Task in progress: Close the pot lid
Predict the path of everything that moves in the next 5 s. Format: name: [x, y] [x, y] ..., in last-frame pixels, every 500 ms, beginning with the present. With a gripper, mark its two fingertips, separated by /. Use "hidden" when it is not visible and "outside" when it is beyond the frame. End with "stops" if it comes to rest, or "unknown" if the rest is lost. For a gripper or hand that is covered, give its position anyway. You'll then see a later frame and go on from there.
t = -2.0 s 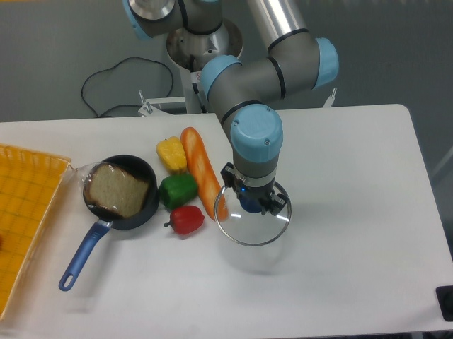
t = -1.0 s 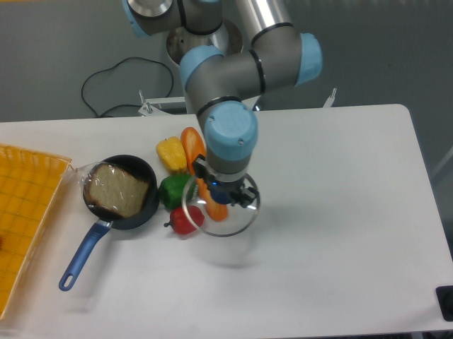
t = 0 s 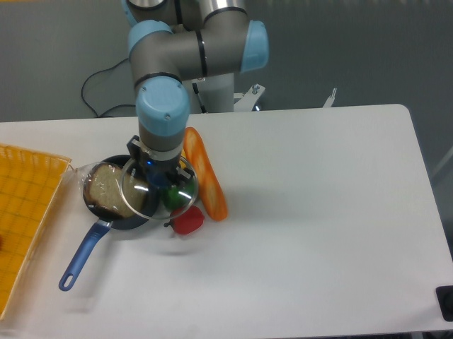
glass lid with blue knob: [159, 188] [144, 184] [129, 180] [118, 179] [113, 178] [109, 178] [107, 181] stops
gripper: [164, 180]/[156, 175] [142, 176]/[134, 171] [132, 174]/[123, 169] [123, 173]/[114, 168] [120, 172]/[110, 167] [115, 173]/[106, 168] [112, 177]/[102, 172] [112, 178]/[103, 172] stops

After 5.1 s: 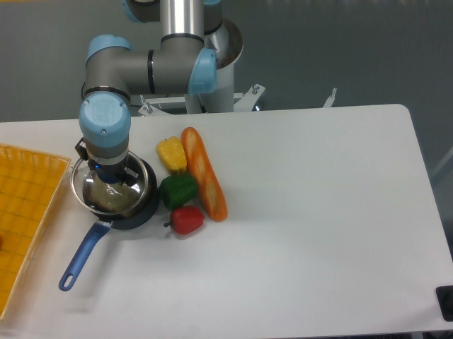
gripper: [116, 179]/[104, 172] [117, 180]/[105, 173] [118, 181]/[105, 173] [120, 182]/[105, 173] [121, 183]/[103, 172] [125, 184]/[99, 170] [129, 185]/[100, 169] [131, 186]/[98, 167] [143, 184]/[108, 166] [197, 182]/[161, 165] [255, 180]/[221, 158]

